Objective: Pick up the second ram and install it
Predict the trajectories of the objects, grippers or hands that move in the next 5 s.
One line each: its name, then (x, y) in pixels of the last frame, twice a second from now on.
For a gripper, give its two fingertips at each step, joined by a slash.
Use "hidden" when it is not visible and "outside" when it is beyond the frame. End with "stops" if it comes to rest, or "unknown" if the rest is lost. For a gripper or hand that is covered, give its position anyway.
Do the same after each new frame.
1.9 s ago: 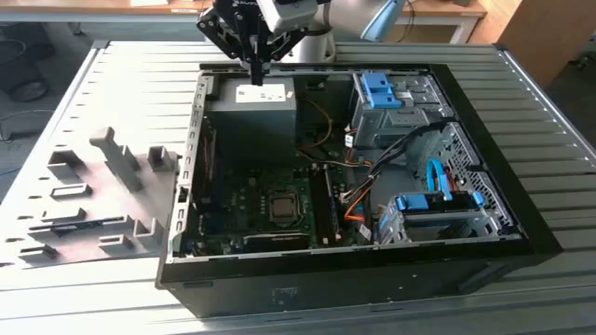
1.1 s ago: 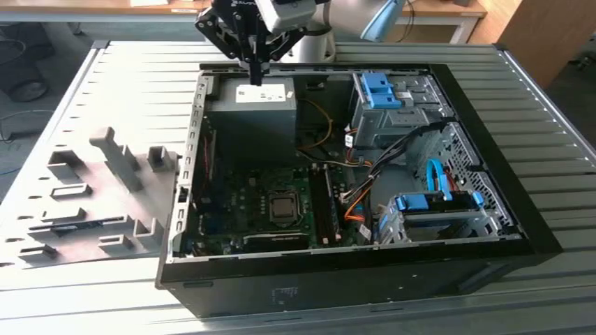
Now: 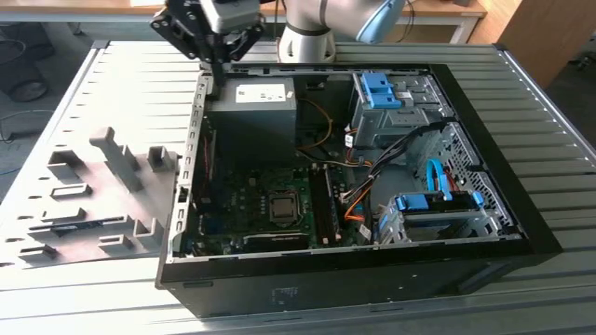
gripper: (238, 87)/(237, 87) (221, 86)/(220, 86) (204, 86)/(204, 86) (190, 86)/(190, 86) (175, 86)/(175, 86) (161, 86)/(161, 86) (145, 86)/(145, 86) (130, 86)/(130, 86) (114, 86)/(114, 86) (97, 87)/(97, 87) (79, 87)/(79, 87)

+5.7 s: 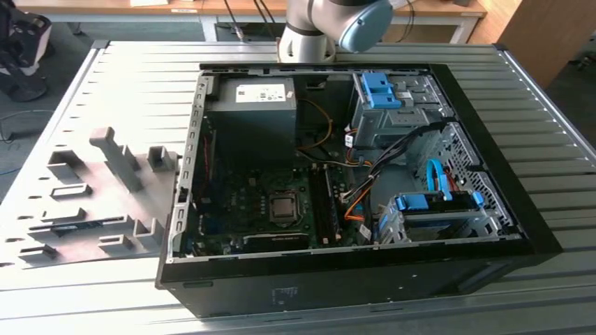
gripper: (55, 87)/(55, 87) (52, 87)/(51, 87) (51, 87)/(51, 87) (49, 90)/(49, 90) (44, 98)/(44, 98) (38, 107)/(38, 107) (32, 117)/(31, 117) (26, 125)/(26, 125) (20, 134)/(20, 134) (15, 142)/(15, 142) (11, 149)/(10, 149)

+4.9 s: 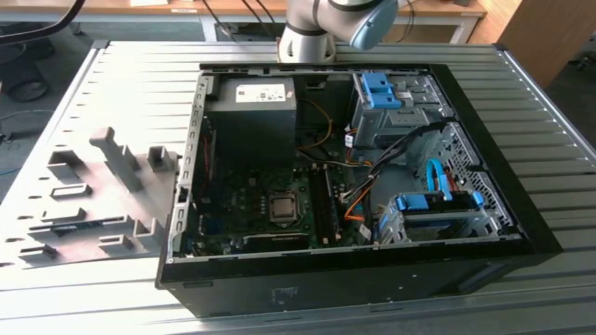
gripper: (11, 147)/(11, 147) (6, 155)/(6, 155) (3, 164)/(2, 164) (5, 171)/(4, 171) (12, 177)/(12, 177) (22, 177)/(21, 176) (30, 171)/(30, 171) (34, 171)/(33, 171) (36, 172)/(35, 172) stops

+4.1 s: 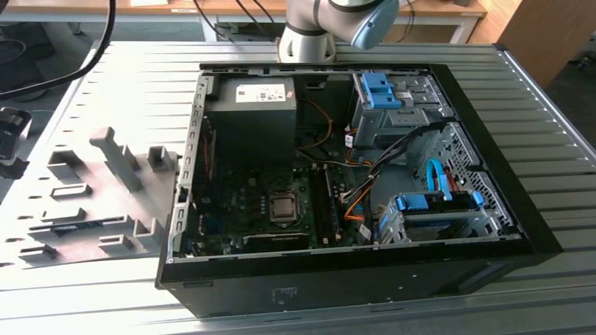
gripper: (36, 172)/(35, 172) (37, 174)/(37, 174) (38, 175)/(38, 175) (39, 176)/(39, 176) (40, 177)/(40, 177) (41, 178)/(41, 178) (42, 178)/(42, 178) (43, 179)/(43, 179) stops

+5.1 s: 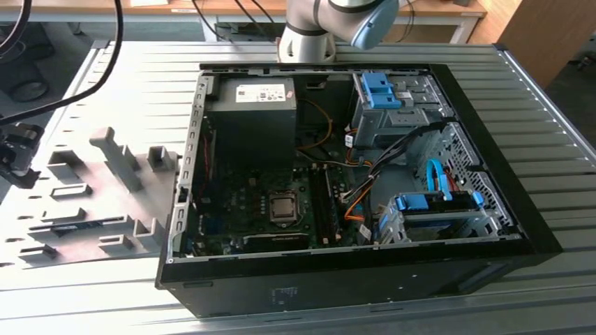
gripper: (46, 182)/(46, 182) (47, 182)/(47, 182) (48, 183)/(47, 183) (49, 184)/(48, 184) (50, 185)/(49, 184) (51, 185)/(50, 185) (55, 189)/(55, 189) (59, 192)/(59, 192) (63, 196)/(63, 196) (67, 200)/(66, 200) (70, 203)/(70, 203)

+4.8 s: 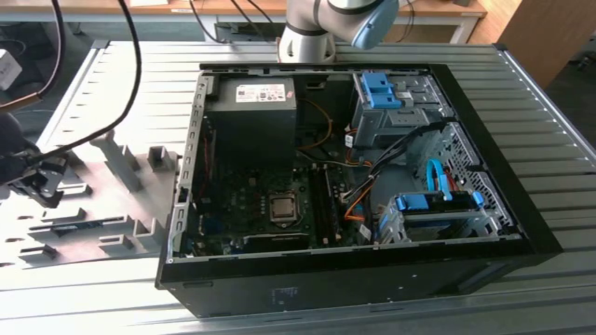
gripper: (69, 202)/(68, 202) (72, 205)/(72, 205) (75, 207)/(75, 207) (78, 210)/(78, 210) (82, 213)/(81, 213) stops

